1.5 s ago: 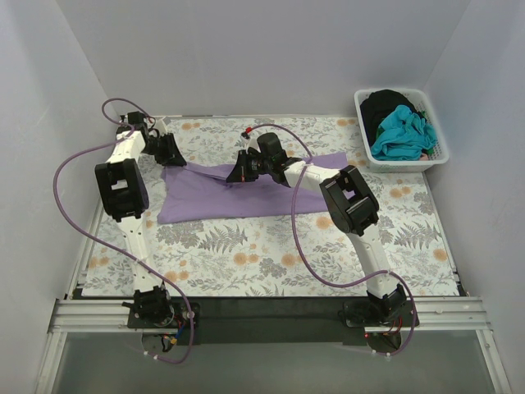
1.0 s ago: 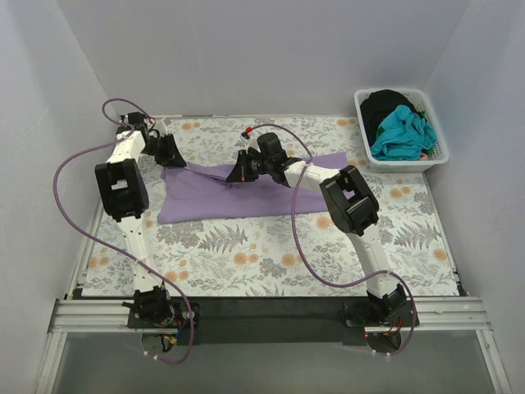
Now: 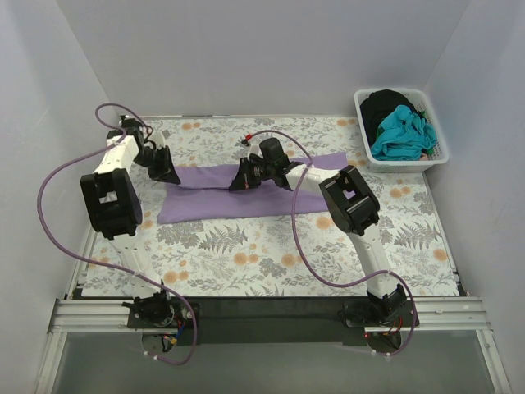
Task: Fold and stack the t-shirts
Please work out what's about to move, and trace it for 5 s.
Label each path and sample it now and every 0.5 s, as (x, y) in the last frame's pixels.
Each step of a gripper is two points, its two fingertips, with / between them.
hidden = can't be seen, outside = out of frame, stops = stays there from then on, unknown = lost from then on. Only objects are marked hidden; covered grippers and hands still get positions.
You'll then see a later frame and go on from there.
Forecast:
purple t-shirt: (258, 190) (258, 190) (258, 190) (258, 190) (252, 201) (248, 209) (248, 209) (253, 215) (259, 215) stops
robot's left gripper: (180, 182)/(181, 182) (177, 196)/(182, 194) (177, 185)/(182, 183) (187, 204)/(193, 202) (187, 166)/(193, 164) (187, 142)/(195, 140) (201, 165)/(205, 164) (205, 181)/(208, 180) (240, 159)/(244, 159) (220, 137)/(227, 138) (230, 194)/(234, 194)
robot's right gripper: (230, 188)/(230, 188) (231, 195)/(235, 194) (248, 172)/(253, 169) (313, 192)/(319, 189) (297, 223)/(301, 220) (264, 231)/(266, 227) (282, 236)/(283, 236) (270, 274)/(270, 274) (264, 221)/(264, 219) (270, 173)/(271, 172) (274, 188)/(275, 187)

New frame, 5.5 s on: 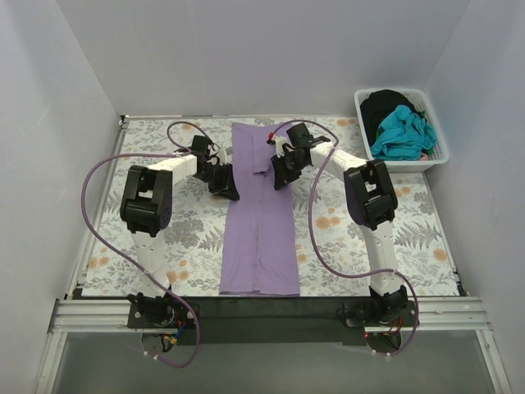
purple t-shirt: (260, 213) (260, 198) (260, 192) stops
robot's left gripper: (236, 199)/(240, 198) (240, 183)/(244, 182) (231, 172)/(241, 169) (213, 202)/(220, 215) (215, 260)/(213, 279) (221, 257)/(218, 275) (223, 260)/(222, 273) (222, 262)/(222, 263) stops
robot's right gripper: (276, 188)/(277, 187) (277, 168)/(278, 167) (272, 154)/(283, 146) (272, 242)/(274, 224) (286, 281)/(283, 267) (281, 280)/(279, 268) (275, 268)/(275, 268) (282, 272)/(282, 272) (285, 281)/(282, 264) (281, 280)/(279, 263) (276, 276)/(274, 262)

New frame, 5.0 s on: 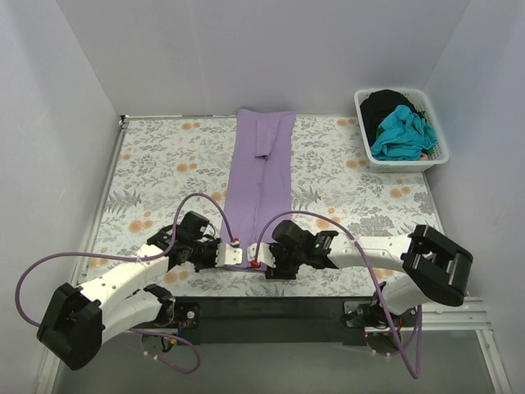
purple t-shirt: (259, 193) (259, 193) (259, 193) (260, 194) (262, 193) (263, 183) (264, 170) stops
robot's left gripper: (221, 262)/(220, 264) (221, 263)/(220, 265) (221, 263)/(220, 265) (223, 259)/(223, 261) (224, 258)/(224, 260) (234, 224)/(234, 226) (234, 175)/(234, 176) (234, 168)/(235, 169) (220, 161)/(226, 172) (226, 210)/(229, 226) (229, 206)/(231, 222)
robot's right gripper: (276, 276)/(275, 261) (288, 282)/(285, 265) (280, 272)/(279, 263) (283, 267)/(283, 267) (291, 266)/(291, 266) (289, 222)/(289, 222) (287, 175)/(287, 175) (287, 168)/(288, 161) (289, 175)/(293, 157) (284, 223)/(284, 205) (286, 221)/(286, 206)

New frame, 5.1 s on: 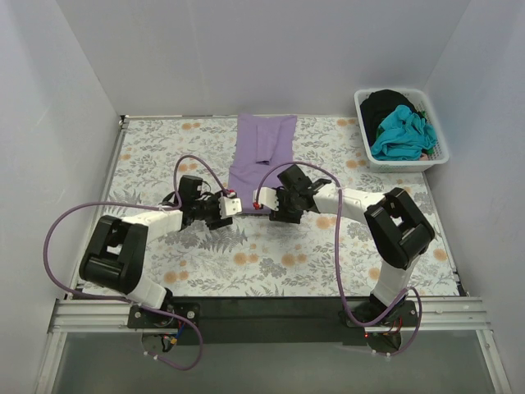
purple t-shirt: (263, 166) (263, 166) (263, 163) (260, 191) (263, 224) (260, 224) (260, 224) (260, 226) (259, 226) (261, 230) (261, 231)
robot's left gripper: (230, 206)/(232, 221) (232, 213)/(232, 215) (232, 194)/(232, 196) (224, 220)/(225, 222) (228, 200)/(229, 201) (225, 204)/(226, 205) (225, 202)/(225, 203) (225, 204)/(226, 205) (225, 203)/(226, 204) (231, 201)/(233, 205) (244, 185)/(248, 199)
robot's right gripper: (286, 219)/(286, 205) (286, 214)/(286, 214) (286, 192)/(286, 192) (298, 217)/(298, 217) (296, 197)/(296, 197) (284, 192)/(284, 192) (285, 204)/(285, 204) (283, 209)/(283, 209) (283, 210)/(283, 210) (286, 215)/(288, 210) (275, 178)/(277, 174)

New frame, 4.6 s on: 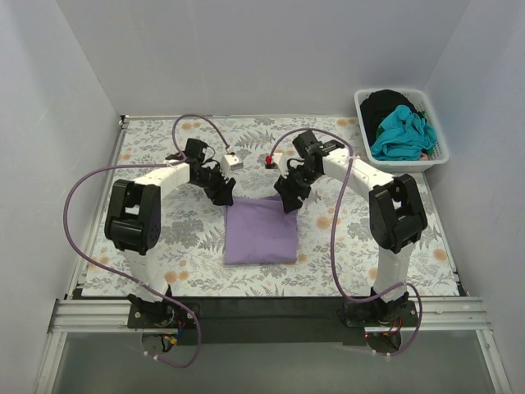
purple t-shirt: (261, 231) (261, 231) (261, 231) (261, 232) (261, 232) (259, 229) (257, 225) (258, 223) (258, 222) (257, 219) (251, 204)
robot's left gripper: (229, 194)/(234, 204) (249, 187)/(253, 201) (253, 198)/(255, 207) (252, 199)/(255, 210) (253, 206)/(253, 207) (247, 196)/(248, 197) (246, 198)/(247, 201) (237, 173)/(245, 182) (246, 207)/(251, 207) (242, 201)/(247, 198) (222, 171)/(238, 167)
robot's right gripper: (285, 211)/(289, 200) (271, 187)/(272, 184) (268, 205)/(269, 204) (267, 205)/(269, 204) (273, 201)/(275, 200) (274, 205)/(275, 204) (274, 202)/(277, 200) (292, 165)/(295, 163) (270, 213)/(271, 213) (286, 200)/(289, 201) (287, 188)/(298, 186)

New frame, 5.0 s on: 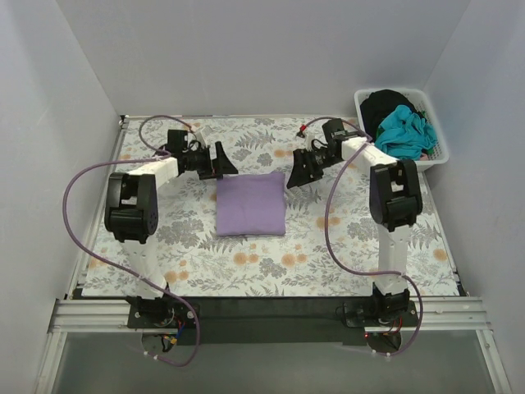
purple t-shirt: (251, 204) (251, 204) (243, 197) (202, 177) (166, 160) (150, 151) (150, 151) (150, 151) (150, 150) (152, 141) (152, 141)
robot's left gripper: (223, 176)/(239, 171) (249, 182)/(276, 185) (242, 208)/(269, 210) (196, 186)/(222, 183) (150, 167)/(175, 163) (140, 158)/(165, 157) (132, 176)/(157, 175) (138, 193)/(162, 190) (138, 176)/(162, 171) (143, 166)/(166, 161) (153, 167)/(177, 162)
robot's right gripper: (286, 186)/(296, 185) (306, 174)/(322, 167) (310, 179)/(327, 172) (311, 182)/(327, 176) (310, 183)/(326, 178) (310, 184)/(326, 178) (309, 183)/(325, 178) (309, 182)/(325, 177) (309, 182)/(325, 177) (309, 182)/(325, 177) (311, 163)/(328, 155)

